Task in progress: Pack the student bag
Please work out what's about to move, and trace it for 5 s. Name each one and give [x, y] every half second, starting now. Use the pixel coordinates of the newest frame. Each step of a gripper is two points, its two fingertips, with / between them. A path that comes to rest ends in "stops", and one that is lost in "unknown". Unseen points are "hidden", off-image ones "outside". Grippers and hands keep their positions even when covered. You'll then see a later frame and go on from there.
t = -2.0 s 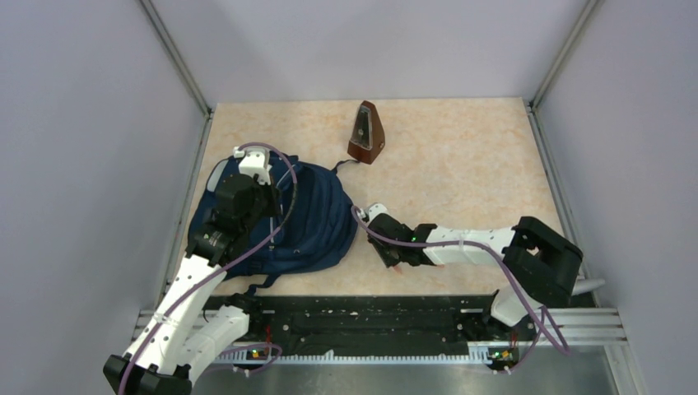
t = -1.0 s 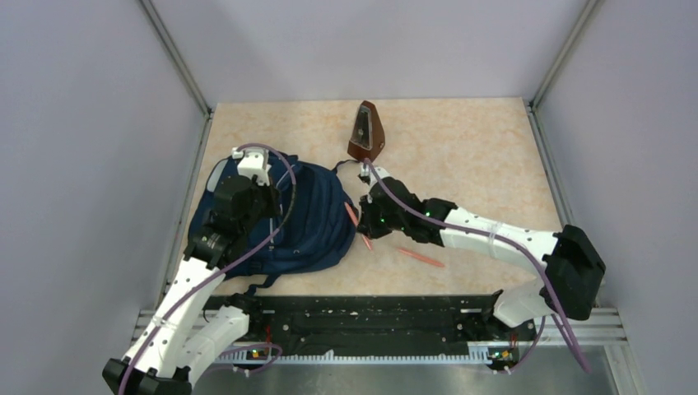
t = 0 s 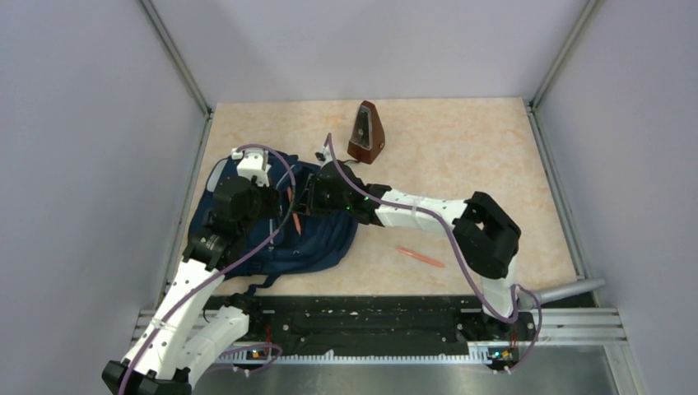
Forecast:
orange pen: [420, 256] [420, 256] [420, 256] [420, 256] [420, 256] [420, 256] [417, 263] [413, 267] [412, 267] [398, 255] [370, 234]
robot's right gripper: [293, 210]/[293, 210] [287, 209]/[290, 209] [286, 207]/[294, 207] [334, 204]/[343, 201] [410, 228]/[423, 229] [413, 247]/[428, 250] [405, 256]/[418, 258] [397, 265]/[412, 264] [407, 270]/[418, 267] [409, 268]/[410, 268] [368, 231]/[368, 231]

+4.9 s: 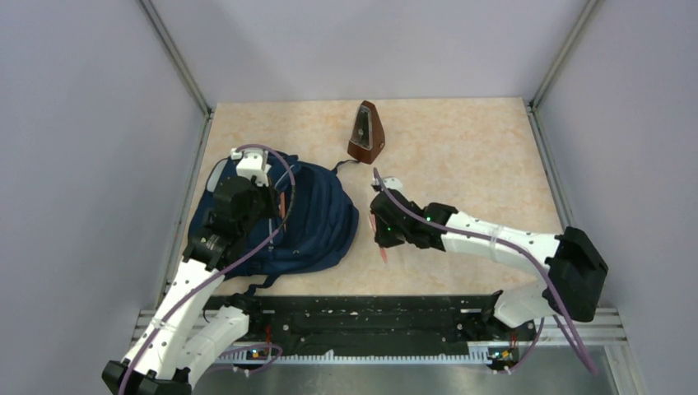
orange pen: [377, 238] [319, 213] [298, 212] [292, 212] [288, 214] hidden hidden hidden hidden hidden hidden
robot's left gripper: [272, 194]/[272, 194] [272, 194]/[272, 194] [272, 194]/[272, 194] [273, 194]/[273, 194] [273, 195]/[273, 195] [294, 196]/[303, 197] [280, 199]/[304, 196] [262, 226]/[287, 217] [270, 240]/[292, 231] [291, 240]/[306, 235] [298, 242]/[308, 239]
robot's right gripper: [378, 239]/[378, 238] [317, 215]/[318, 215] [293, 212]/[294, 212] [290, 212]/[291, 212] [288, 208]/[298, 209] [334, 194]/[351, 193] [330, 209]/[350, 204] [333, 227]/[348, 226] [350, 207]/[350, 207] [355, 196]/[355, 196] [355, 196]/[355, 196]

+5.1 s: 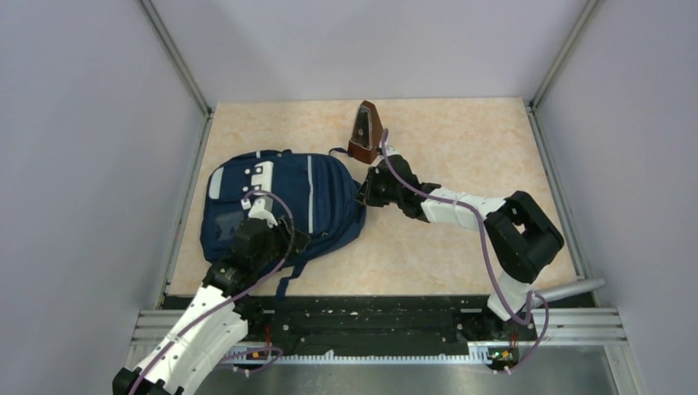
robot's left gripper: [299, 242]/[307, 239] [302, 243]/[307, 242] [308, 240]/[308, 240] [319, 237]/[319, 237] [325, 235]/[325, 235] [326, 231]/[326, 231] [326, 231]/[326, 231] [324, 229]/[324, 229] [306, 223]/[323, 216] [270, 226]/[293, 213] [276, 228]/[292, 218]
robot's right gripper: [355, 196]/[355, 196] [355, 196]/[355, 196] [354, 198]/[354, 198] [345, 204]/[345, 204] [348, 210]/[356, 210] [340, 236]/[349, 228] [324, 243]/[331, 236] [327, 238]/[327, 238] [331, 235]/[331, 235] stops

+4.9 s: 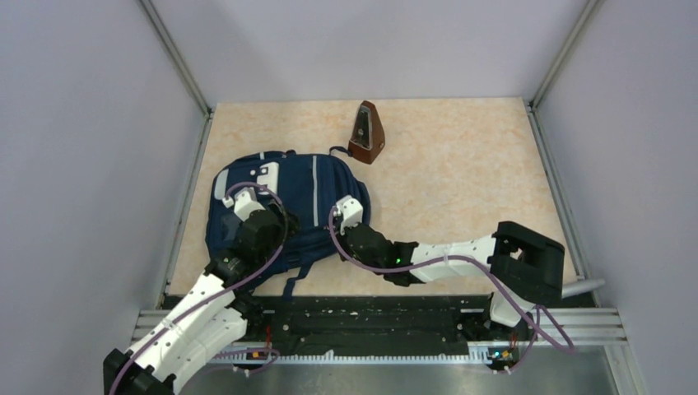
navy blue backpack: [286, 213] [285, 213] [284, 213] [281, 213] [279, 214] [279, 216] [282, 217] [294, 218] [302, 221] stops
robot's left gripper: [276, 229]/[293, 218] [283, 224]/[284, 223] [280, 221]/[280, 221] [271, 224]/[272, 224] [267, 202]/[287, 192] [296, 195]/[316, 188] [311, 188]/[316, 186] [334, 194]/[334, 194] [340, 211]/[340, 211] [317, 219]/[330, 223] [340, 203]/[364, 217]
robot's right gripper: [332, 235]/[332, 235] [341, 230]/[341, 230] [347, 207]/[347, 207] [336, 189]/[336, 189] [337, 190]/[337, 190] [337, 191]/[337, 191] [338, 192]/[338, 192] [356, 198]/[356, 198] [371, 194]/[371, 194] stops

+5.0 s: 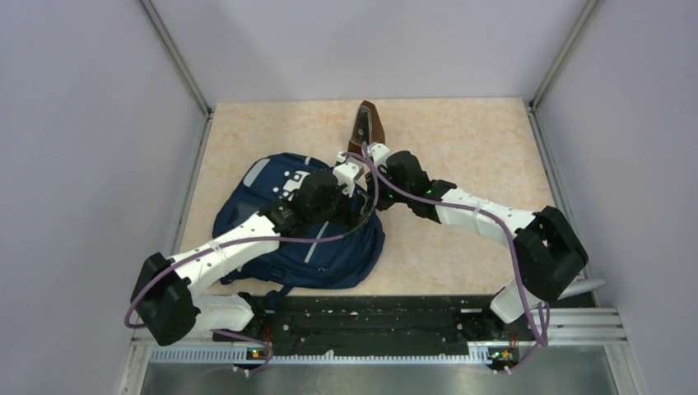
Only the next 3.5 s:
navy blue backpack: [299, 225] [299, 225] [298, 225] [291, 226] [283, 227] [288, 224] stops
robot's left gripper: [341, 203]/[364, 217] [336, 205]/[355, 217] [342, 213]/[342, 213] [333, 219]/[333, 219] [328, 217]/[328, 217] [334, 200]/[334, 200] [285, 183]/[314, 177] [214, 183]/[250, 171]
robot's right gripper: [366, 197]/[367, 197] [367, 198]/[367, 198] [365, 196]/[365, 196] [345, 191]/[345, 191] [339, 189]/[343, 186] [379, 175]/[396, 170] [457, 160]/[477, 163] [489, 157]/[513, 159]

